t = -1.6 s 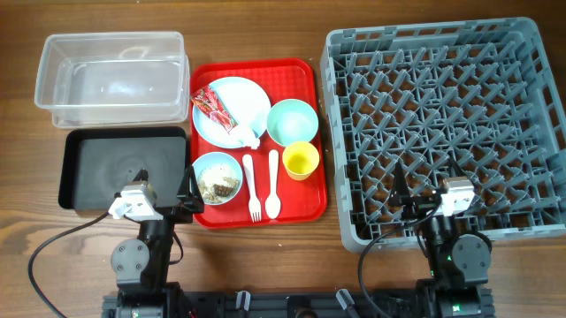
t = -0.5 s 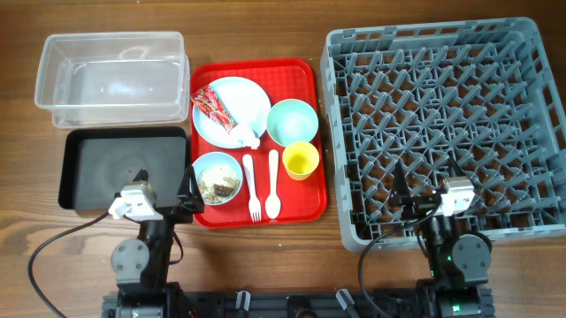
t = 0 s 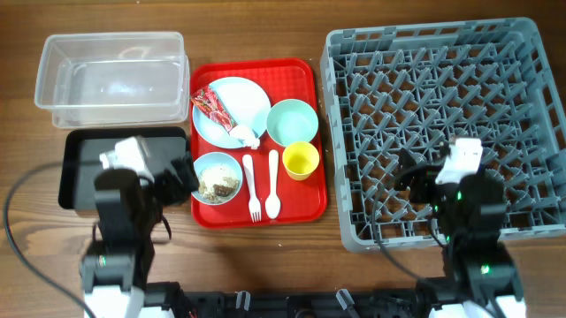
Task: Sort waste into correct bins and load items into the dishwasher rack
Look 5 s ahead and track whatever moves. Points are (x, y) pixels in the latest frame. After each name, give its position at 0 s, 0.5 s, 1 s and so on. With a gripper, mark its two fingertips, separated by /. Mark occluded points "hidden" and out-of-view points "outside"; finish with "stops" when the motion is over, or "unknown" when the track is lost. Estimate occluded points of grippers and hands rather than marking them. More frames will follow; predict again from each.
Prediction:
red candy wrapper: (213, 108) (213, 108) (213, 108) (202, 97) (147, 41) hidden (137, 79) hidden (137, 79) stops
crumpled white napkin: (245, 136) (245, 136) (245, 136) (245, 136) (245, 136) (245, 136) (221, 112) (180, 72) (164, 64) stops
light blue bowl: (216, 178) (216, 178) (216, 178) (216, 178) (216, 178) (215, 178) (215, 180) (215, 180) (215, 180) (217, 180) (201, 171)
rice and food scraps: (218, 184) (218, 184) (218, 184) (218, 184) (218, 184) (218, 184) (218, 185) (218, 185) (218, 185) (220, 185) (202, 178)
robot's left gripper: (147, 170)/(188, 157) (171, 116)/(209, 101) (206, 123)/(234, 107) (218, 116)/(220, 115) (161, 68)/(161, 68) (172, 99)/(195, 84) (237, 130)/(237, 130) (108, 73)/(122, 58) (190, 142)/(219, 129) (243, 175)/(249, 175) (240, 177)/(240, 177)
robot's right gripper: (403, 151)/(451, 153) (397, 139)/(445, 141) stops

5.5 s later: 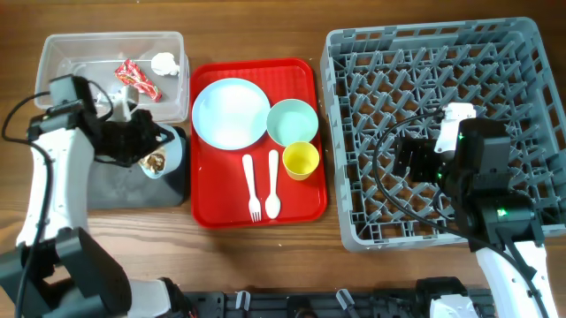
light blue bowl: (160, 152) (154, 146) (152, 137) (178, 138) (226, 171) (233, 177) stops
rice and food scraps: (154, 160) (145, 175) stops
yellow cup: (301, 161) (301, 161) (301, 161) (301, 161) (301, 161) (301, 161) (298, 162) (317, 135) (345, 111) (390, 127) (418, 151)
robot's left gripper: (173, 137)/(173, 137) (142, 132)/(142, 132) (134, 123)/(134, 123) (183, 120)/(183, 120) (260, 171)/(260, 171) (262, 140)/(285, 141) (285, 158)/(285, 158) (315, 105)/(315, 105) (323, 113)/(323, 113) (238, 111)/(260, 103) (199, 125)/(224, 116)
robot's right gripper: (397, 141)/(445, 142) (397, 141)/(445, 142) (397, 142)/(445, 143) (397, 141)/(445, 143) (397, 141)/(445, 143) (397, 142)/(445, 143) (397, 142)/(445, 143) (331, 143)/(342, 113) (336, 123)/(339, 100) (356, 121)/(378, 117) (426, 149)/(456, 157)

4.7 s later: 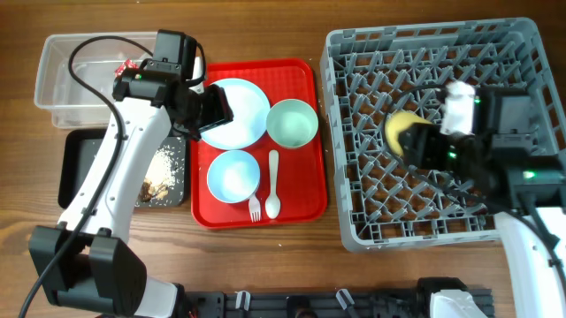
yellow cup: (408, 133) (424, 163) (419, 164) (419, 164) (419, 164) hidden (419, 164) stops
mint green bowl: (292, 123) (292, 123) (292, 123) (292, 123) (292, 123) (305, 101) (364, 50) (390, 41) (358, 76) hidden (352, 87)
robot's left gripper: (207, 124)/(231, 115) (198, 125)/(224, 116) (183, 143)/(212, 129) (146, 143)/(176, 122) (146, 144)/(176, 121) (145, 144)/(177, 122) (143, 143)/(179, 117) stops
robot's right gripper: (403, 137)/(433, 139) (416, 154)/(443, 163) (374, 96)/(413, 93) (279, 144)/(312, 151) (287, 138)/(312, 153) (309, 148)/(309, 148) (407, 30)/(408, 30) (398, 48)/(399, 48) (346, 96)/(373, 91) (340, 159)/(354, 157) (333, 150)/(342, 149)

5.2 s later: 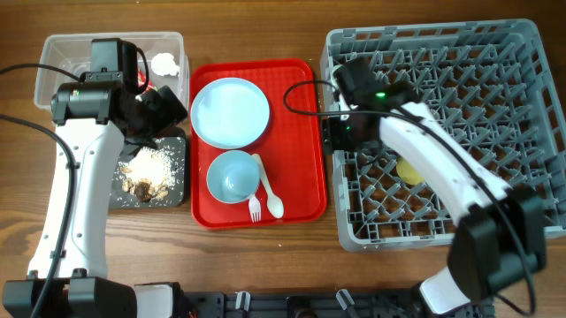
light blue bowl: (233, 177) (233, 177) (245, 176) (313, 129) (396, 74) (402, 69) (397, 77) stops
robot's left gripper: (142, 143)/(179, 115) (88, 176)/(124, 139) (87, 176)/(123, 139) (87, 173)/(122, 136) stops
robot's right gripper: (326, 144)/(357, 142) (251, 167)/(278, 157) (265, 173)/(265, 173) (440, 19)/(440, 19) (456, 49)/(456, 49) (398, 87)/(421, 87) (303, 136)/(337, 127) (271, 207)/(293, 196) (268, 216)/(291, 205) (275, 205)/(290, 199) (284, 205)/(295, 200)

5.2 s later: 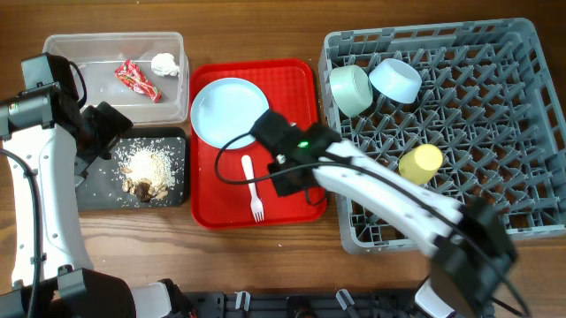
white plastic fork: (253, 188) (253, 188) (253, 188) (264, 185) (294, 172) (349, 159) (354, 163) (349, 162) stops
light blue plate: (231, 113) (231, 113) (231, 113) (231, 113) (231, 113) (231, 113) (231, 125) (232, 139) (298, 140) (399, 124) (392, 132)
robot's right gripper: (287, 180)/(299, 176) (357, 173)/(370, 172) (271, 161)/(298, 151) (263, 188)/(274, 185) (274, 191)/(276, 191) (358, 155)/(360, 155) (289, 98)/(318, 93) (259, 139)/(266, 139) (340, 104)/(341, 104) (454, 119)/(454, 120) (377, 119)/(420, 123)

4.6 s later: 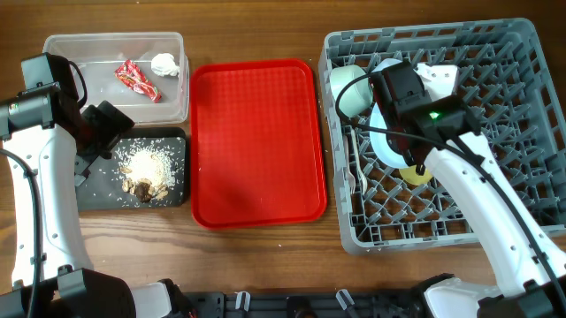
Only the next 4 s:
robot's left gripper: (89, 169)/(124, 132) (100, 162)/(136, 128) (151, 154)/(196, 136) (143, 185)/(191, 172) (143, 185)/(192, 173) (143, 186)/(191, 173) (143, 186)/(191, 173) (143, 172)/(186, 163) (153, 169)/(198, 169)
robot's right gripper: (447, 121)/(448, 121) (373, 107)/(423, 115) (348, 144)/(392, 142) (366, 166)/(412, 161) (408, 148)/(457, 150) (401, 162)/(448, 160) stops

